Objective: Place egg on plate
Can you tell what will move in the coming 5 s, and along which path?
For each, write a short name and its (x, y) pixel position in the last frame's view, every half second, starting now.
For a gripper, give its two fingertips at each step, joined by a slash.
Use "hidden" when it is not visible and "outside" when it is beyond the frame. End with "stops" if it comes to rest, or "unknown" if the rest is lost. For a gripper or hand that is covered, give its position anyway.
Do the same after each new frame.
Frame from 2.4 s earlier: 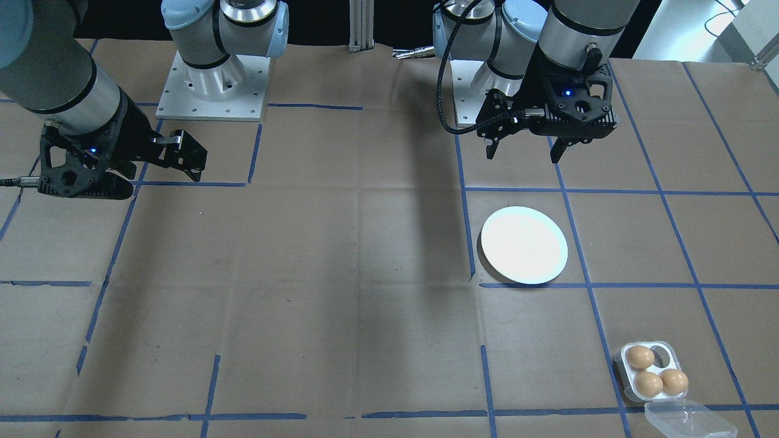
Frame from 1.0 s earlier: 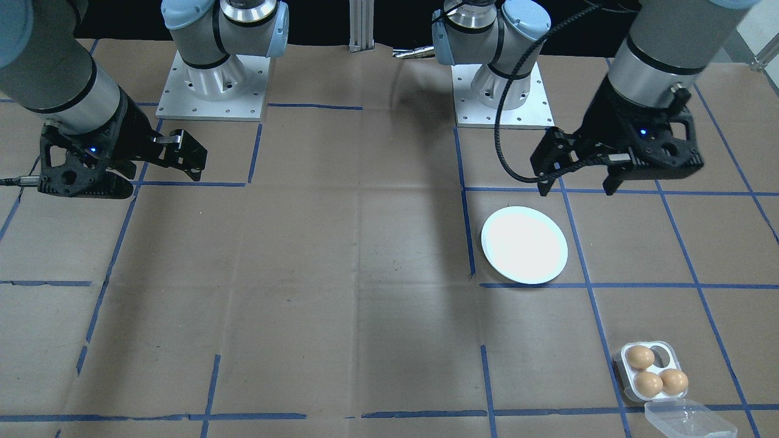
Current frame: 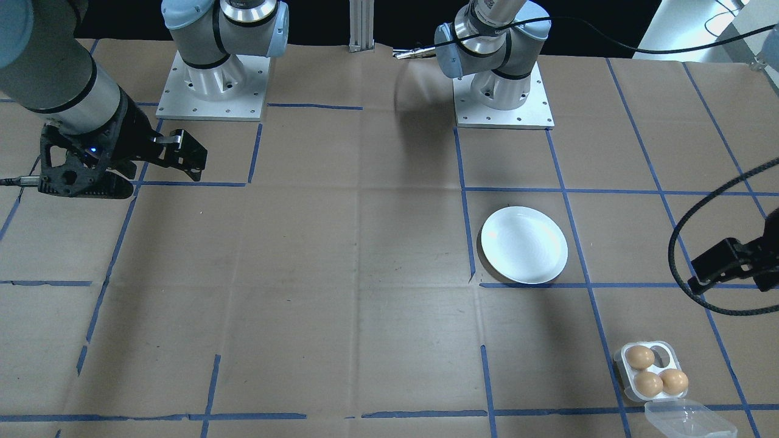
brown egg: (640, 356) (640, 356) (640, 356) (640, 357) (641, 358) (643, 359) (646, 359) (650, 358) (611, 311) (570, 263) (543, 239)
robot's left gripper: (751, 306)/(692, 308) (717, 334)/(665, 333) (684, 343)/(636, 343) (670, 347)/(625, 346) (668, 356)/(626, 355) (656, 358)/(630, 357) (648, 358)/(640, 358) (659, 348)/(652, 348) (659, 297)/(654, 297) (579, 244)/(574, 244) (539, 240)/(534, 240)

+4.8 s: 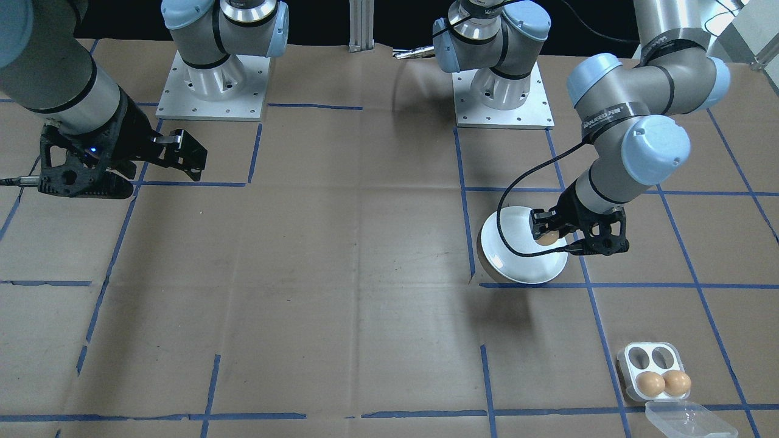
brown egg: (548, 236) (537, 243) (531, 249) (537, 256) (543, 263) (547, 266) stops
robot's left gripper: (551, 236)/(546, 237) (553, 238)/(513, 240) (560, 239)/(518, 241) (584, 227)/(539, 229) (632, 270)/(581, 271) (707, 324)/(653, 323) (741, 338)/(682, 319) (744, 357)/(691, 318) (730, 388)/(691, 337) (713, 409)/(682, 357) (700, 413)/(671, 362)

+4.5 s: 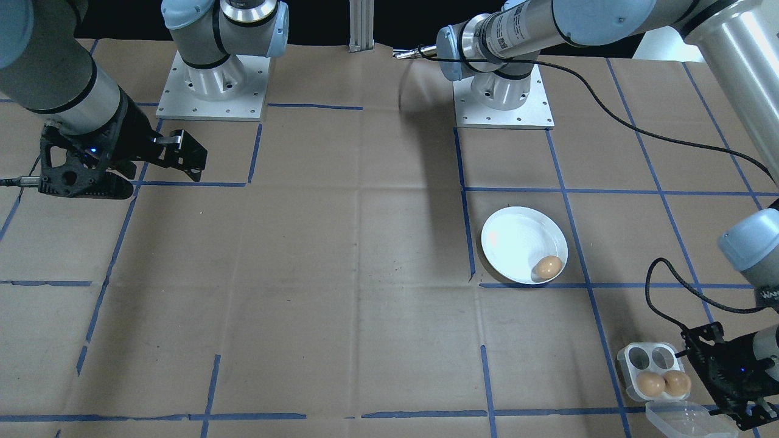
brown egg: (677, 382) (677, 382) (677, 382) (677, 382) (676, 382) (675, 381) (675, 379) (687, 365) (699, 352) (663, 317) (591, 266)
robot's left gripper: (713, 409)/(682, 357) (700, 413)/(672, 362) (695, 410)/(667, 360) (691, 403)/(664, 355) (688, 398)/(665, 355) (684, 394)/(664, 360) (680, 389)/(666, 365) (682, 386)/(671, 368) (709, 374)/(697, 356) (691, 315)/(675, 299) (606, 252)/(589, 243)

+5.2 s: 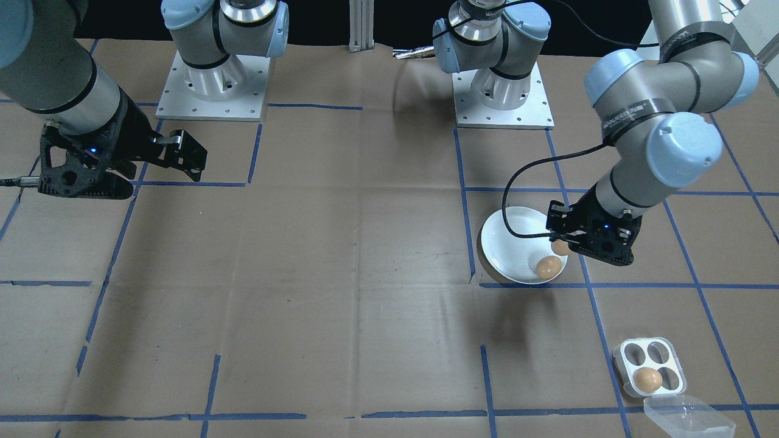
brown egg: (562, 246) (542, 250) (522, 254) (525, 247) (529, 239) (532, 232) stops
robot's left gripper: (575, 246)/(558, 240) (542, 254)/(517, 251) (551, 254)/(508, 249) (574, 247)/(527, 243) (609, 245)/(559, 248) (698, 319)/(645, 325) (719, 395)/(666, 398) (679, 381)/(631, 381) (672, 378)/(632, 377) (667, 378)/(640, 377) (657, 379)/(649, 379)

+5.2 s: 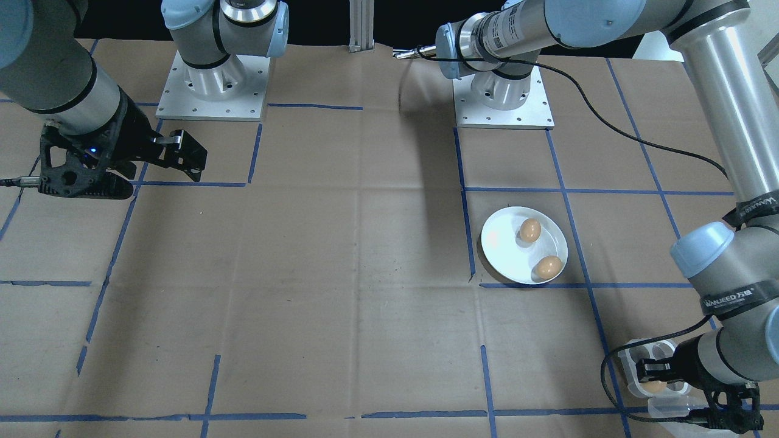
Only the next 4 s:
brown egg: (654, 381) (619, 334) (584, 286) (549, 239) (533, 251) (522, 265) (521, 269) stops
robot's left gripper: (655, 379)/(653, 379) (674, 364)/(674, 364) (651, 297)/(651, 297) (553, 235)/(553, 235) (539, 234)/(504, 235) (552, 244)/(510, 246) (585, 219)/(537, 224) (572, 176)/(519, 181) (568, 160)/(511, 165)

